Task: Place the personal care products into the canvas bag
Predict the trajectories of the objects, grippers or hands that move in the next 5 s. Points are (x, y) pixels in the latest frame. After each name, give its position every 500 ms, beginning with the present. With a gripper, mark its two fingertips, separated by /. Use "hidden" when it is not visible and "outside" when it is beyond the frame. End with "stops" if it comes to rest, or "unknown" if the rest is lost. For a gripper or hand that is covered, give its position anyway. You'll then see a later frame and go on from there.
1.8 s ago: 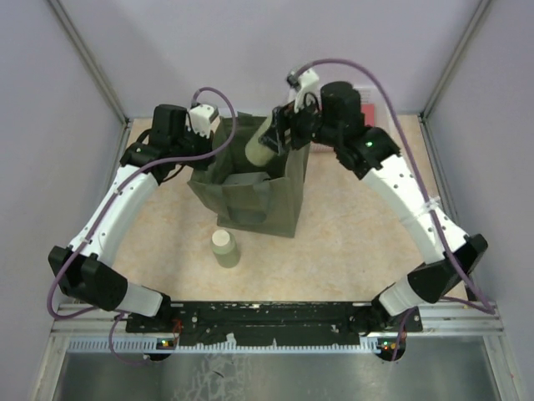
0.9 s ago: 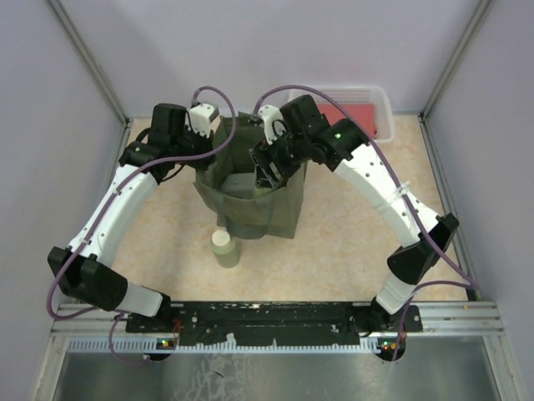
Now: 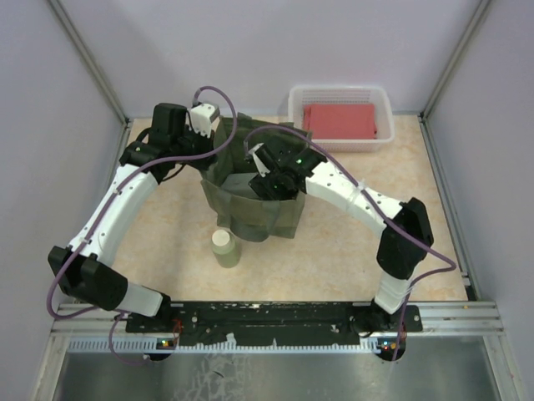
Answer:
green bottle with cream cap: (225, 249) (225, 249) (225, 249) (225, 249) (225, 249) (225, 249) (225, 249) (225, 249) (225, 249) (244, 225) (263, 201)
robot's right gripper: (271, 207)/(288, 193) (269, 206)/(292, 188) (272, 195)/(299, 175) (275, 209)/(304, 181) (227, 256)/(247, 222) (208, 260)/(224, 229) (212, 256)/(227, 227) (212, 259)/(226, 232) (215, 255)/(225, 236) (234, 255)/(247, 235) (258, 202)/(276, 183)

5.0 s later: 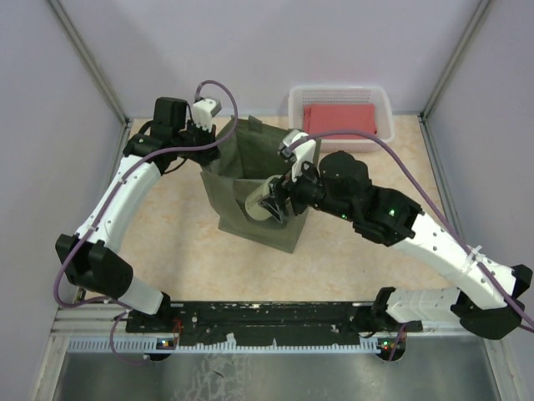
green bottle with cream cap: (264, 199) (274, 155) (266, 161) (243, 179) (244, 188) (250, 196) (249, 201) hidden hidden hidden (257, 204)
robot's left gripper: (219, 154)/(219, 154) (219, 154)/(219, 154) (219, 154)/(219, 154) (219, 155)/(219, 155) (218, 156)/(218, 156) (218, 155)/(218, 155) (218, 156)/(218, 156) (218, 155)/(218, 155) (218, 155)/(218, 155) (218, 155)/(218, 155) (204, 132)/(229, 143)
robot's right gripper: (261, 199)/(279, 180) (271, 152)/(291, 135) (263, 149)/(281, 137) (237, 178)/(249, 167) (245, 185)/(260, 171) (255, 206)/(269, 192) (247, 212)/(261, 198) (247, 217)/(262, 203) (249, 220)/(264, 207) (247, 202)/(271, 182) (289, 148)/(322, 133)

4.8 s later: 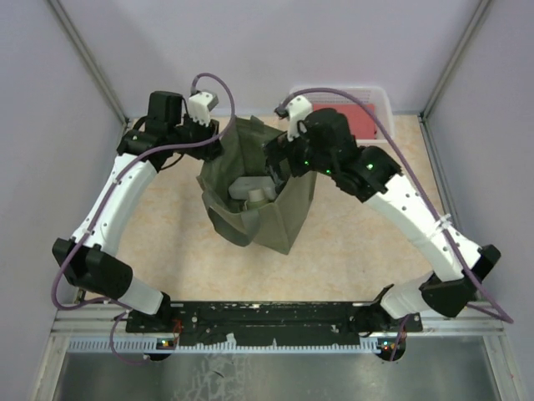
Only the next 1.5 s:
robot's left gripper: (212, 146)/(223, 151) (183, 120)/(213, 129) (143, 133)/(173, 133) (147, 157)/(175, 151)
robot's right gripper: (266, 167)/(295, 148) (322, 134)/(357, 124) (377, 154)/(408, 161) (372, 179)/(401, 188)

